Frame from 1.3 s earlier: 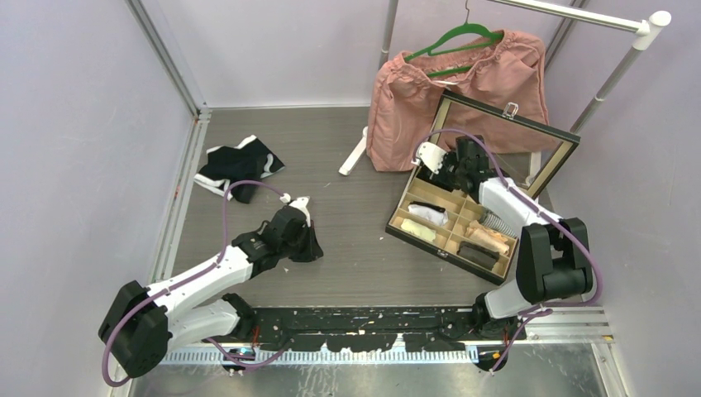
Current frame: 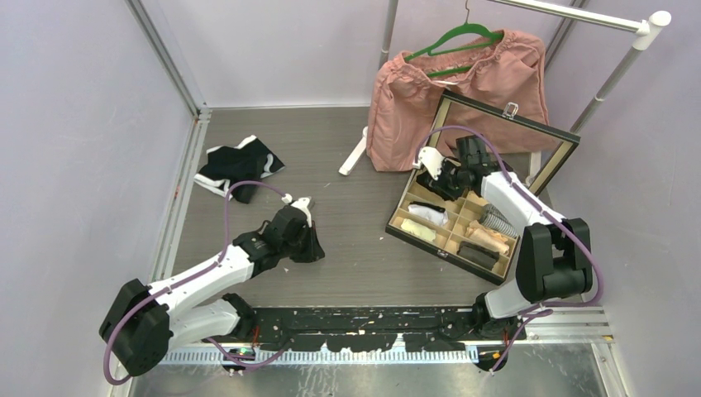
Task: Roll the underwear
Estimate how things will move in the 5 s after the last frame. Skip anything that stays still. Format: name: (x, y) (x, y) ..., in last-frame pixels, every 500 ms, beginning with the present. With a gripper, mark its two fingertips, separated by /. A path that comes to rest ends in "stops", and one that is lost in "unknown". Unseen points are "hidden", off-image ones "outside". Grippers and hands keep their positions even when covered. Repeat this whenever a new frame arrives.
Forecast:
robot's left gripper: (323, 253)/(324, 253) (323, 253)/(324, 253) (324, 253)/(324, 253) (324, 254)/(324, 254) (324, 254)/(324, 254) (323, 256)/(324, 256) (324, 254)/(325, 254) (324, 255)/(325, 255) (325, 255)/(325, 255) (324, 253)/(325, 253) (294, 221)/(305, 219)
robot's right gripper: (438, 193)/(441, 186) (436, 195)/(439, 189) (435, 197)/(438, 191) (435, 202)/(437, 196) (433, 202)/(436, 196) (434, 203)/(436, 198) (434, 203)/(439, 196) (438, 199)/(445, 188) (439, 194)/(447, 183) (439, 175)/(449, 166) (440, 149)/(460, 158)

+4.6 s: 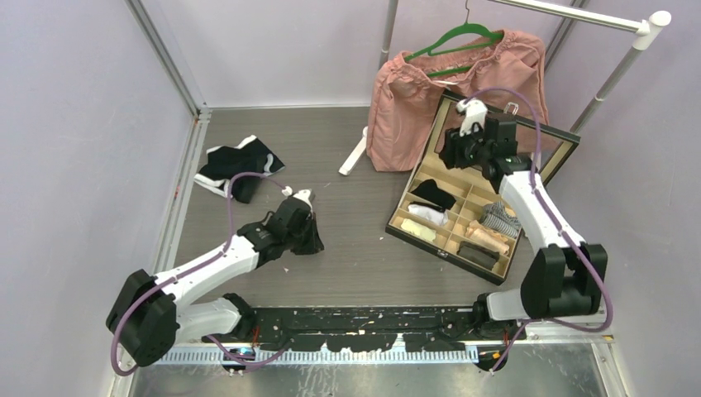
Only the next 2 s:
robot's left gripper: (322, 246)/(322, 246) (273, 221)/(301, 215) (229, 229)/(265, 218) (218, 234)/(254, 221) (219, 235)/(254, 222)
robot's right gripper: (440, 155)/(454, 151) (440, 164)/(465, 177) (460, 201)/(491, 212) (462, 203)/(496, 214) (464, 203)/(497, 214)

